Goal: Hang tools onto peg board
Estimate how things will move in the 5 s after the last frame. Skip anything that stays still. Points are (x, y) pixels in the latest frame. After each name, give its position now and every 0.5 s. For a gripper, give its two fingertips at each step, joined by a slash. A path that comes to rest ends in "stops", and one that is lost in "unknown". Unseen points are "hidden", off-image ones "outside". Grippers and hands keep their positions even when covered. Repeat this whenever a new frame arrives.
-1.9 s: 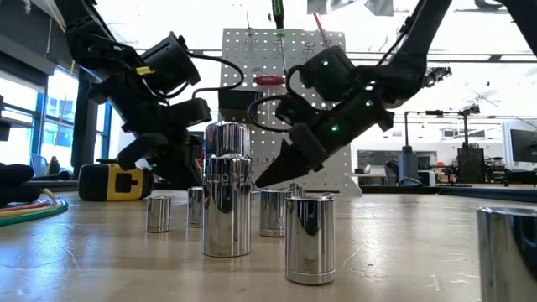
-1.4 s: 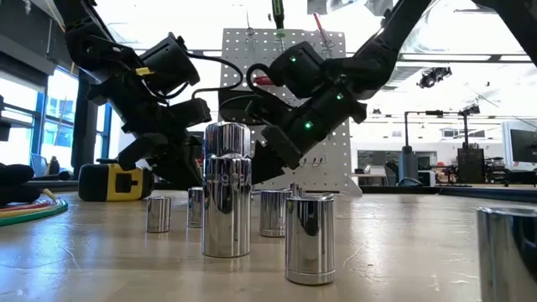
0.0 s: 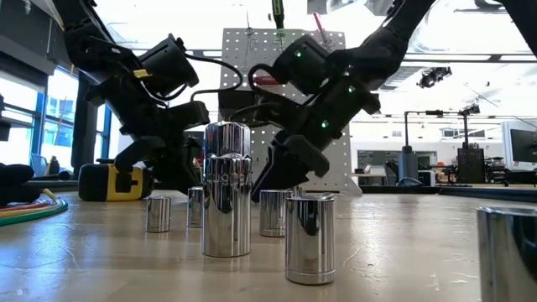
small silver wrench: hidden hidden hidden hidden hidden (258, 160) (257, 114) (257, 68) (260, 42) (263, 22) (261, 29)
robot's left gripper: (197, 202)/(197, 202) (211, 179)/(211, 179) (214, 205)/(214, 205) (214, 207)/(214, 207) (224, 175)/(224, 175) (211, 120)/(211, 120) (192, 145)/(192, 145) (193, 140)/(193, 140) (199, 150)/(199, 150) (204, 155)/(204, 155) (205, 154)/(205, 154)
robot's right gripper: (256, 199)/(254, 194) (255, 204)/(256, 199) (256, 205)/(257, 202) (269, 216)/(269, 215) (267, 211)/(267, 210) (269, 181)/(269, 181) (264, 118)/(264, 118) (265, 48)/(266, 48) (264, 14)/(265, 13) (264, 26)/(265, 25) (267, 31)/(269, 30)

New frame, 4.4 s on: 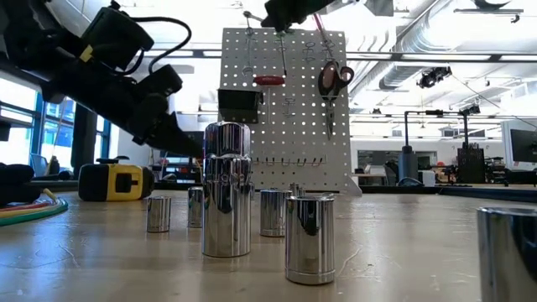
small silver wrench: (262, 21) (268, 28) (237, 36) (237, 42) (246, 46) (247, 46) hidden hidden hidden hidden hidden
silver combination wrench: (310, 197) (310, 197) (310, 197) (310, 197) (310, 197) (310, 197) (311, 197) (313, 197) (317, 198) (324, 199) (321, 200)
robot's left gripper: (203, 155)/(203, 155) (204, 155)/(204, 155) (205, 155)/(205, 155) (204, 155)/(204, 155) (240, 156)/(241, 156) (286, 178)/(287, 180) (299, 199)/(302, 201) (298, 207)/(300, 210) (290, 216)/(291, 219) (281, 160)/(281, 160) (287, 140)/(288, 139)
robot's right gripper: (263, 24)/(265, 23) (267, 30)/(268, 30) (263, 36)/(270, 31) (281, 45)/(287, 38) (336, 104)/(335, 101) (343, 177)/(342, 170) (329, 175)/(329, 173) (330, 192)/(330, 191) (341, 201)/(340, 201) (358, 212)/(357, 212) (361, 214)/(361, 214)

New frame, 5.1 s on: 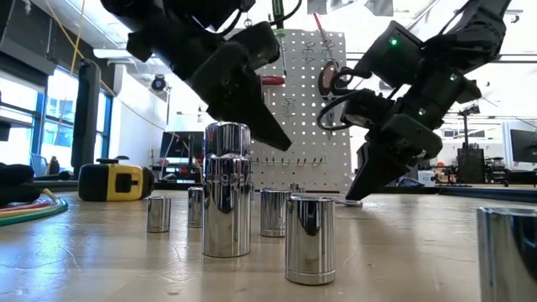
silver combination wrench: (321, 200) (315, 200) (311, 200) (307, 201) (302, 200) (287, 193) (253, 134) (237, 73) (228, 22) (230, 15) (229, 16)
robot's left gripper: (287, 147)/(287, 146) (290, 177)/(291, 175) (297, 189)/(301, 194) (280, 201)/(282, 206) (275, 206)/(274, 207) (269, 188)/(269, 189) (250, 135)/(250, 136) (217, 53)/(218, 54) (216, 24)/(217, 26) (214, 19)/(215, 21) (212, 19)/(213, 21)
robot's right gripper: (360, 214)/(360, 214) (349, 205)/(349, 205) (351, 204)/(350, 204) (348, 206)/(348, 206) (348, 206)/(348, 206) (348, 178)/(348, 178) (350, 90)/(350, 90) (360, 91)/(360, 91) stops

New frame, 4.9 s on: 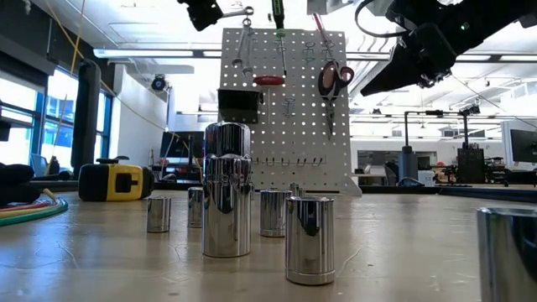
silver combination wrench: (229, 15) (227, 19) (229, 25) (229, 34) (230, 40) (230, 42) (230, 43) (240, 46) (249, 48) (245, 48) (252, 47)
robot's left gripper: (214, 19)/(215, 21) (213, 24)/(214, 25) (213, 30)/(214, 32) (216, 32)/(218, 35) (207, 44)/(212, 52) (210, 59)/(214, 64) (196, 66)/(196, 65) (185, 74)/(181, 72) (186, 127)/(182, 128) (194, 138)/(192, 138) (198, 140)/(196, 140)
robot's right gripper: (361, 94)/(361, 94) (364, 97)/(364, 97) (364, 97)/(364, 97) (364, 97)/(364, 97) (364, 97)/(364, 98) (365, 99)/(365, 99) (376, 131)/(376, 131) (378, 146)/(375, 146) (391, 156)/(386, 155) (410, 168)/(405, 167) (419, 135)/(419, 133)

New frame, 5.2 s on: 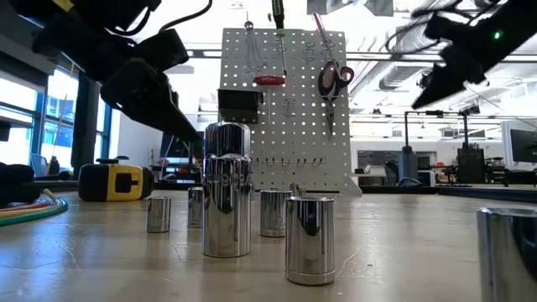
silver combination wrench: (255, 47) (241, 47) (241, 46) (248, 48) stops
small chrome socket: (296, 192) (296, 192) (296, 192) (296, 192) (296, 192) (296, 192) (301, 194) (308, 196) (328, 197) (354, 198) (368, 199)
robot's left gripper: (199, 139)/(197, 139) (200, 138)/(198, 139) (196, 141)/(196, 142) (198, 140)/(197, 140) (201, 138)/(202, 139) (202, 138)/(202, 139) (203, 140)/(204, 141) (206, 154)/(206, 157) (209, 152)/(210, 154) stops
robot's right gripper: (413, 108)/(415, 107) (381, 50)/(381, 52) (365, 79)/(364, 80) (328, 133)/(328, 134) (306, 171)/(307, 171) (304, 184)/(305, 183) (301, 183)/(301, 182) (303, 194)/(303, 193) (307, 197)/(307, 197) (309, 181)/(309, 180) (380, 182)/(365, 181)

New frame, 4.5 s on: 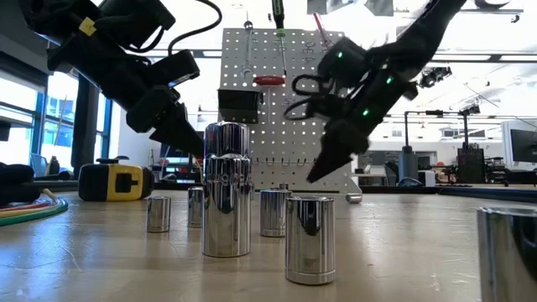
small chrome socket: (354, 198) (368, 199) (382, 201) (390, 202) (369, 190) (320, 127) (290, 48) hidden hidden hidden hidden
robot's left gripper: (209, 152)/(209, 155) (209, 152)/(210, 155) (212, 150)/(213, 152) (212, 149)/(213, 152) (215, 146)/(217, 148) (239, 126)/(242, 123) (281, 92)/(286, 84) (293, 72)/(299, 62) (297, 59)/(302, 50) (299, 57)/(301, 53) (300, 58)/(301, 56)
robot's right gripper: (309, 181)/(309, 180) (380, 182)/(365, 181) (392, 212)/(379, 207) (385, 210)/(382, 209) (357, 196)/(355, 194) (309, 123)/(308, 123) (284, 45)/(283, 46) (284, 43)/(283, 45) (283, 44)/(282, 45) (283, 48)/(283, 49) (284, 51)/(283, 53)

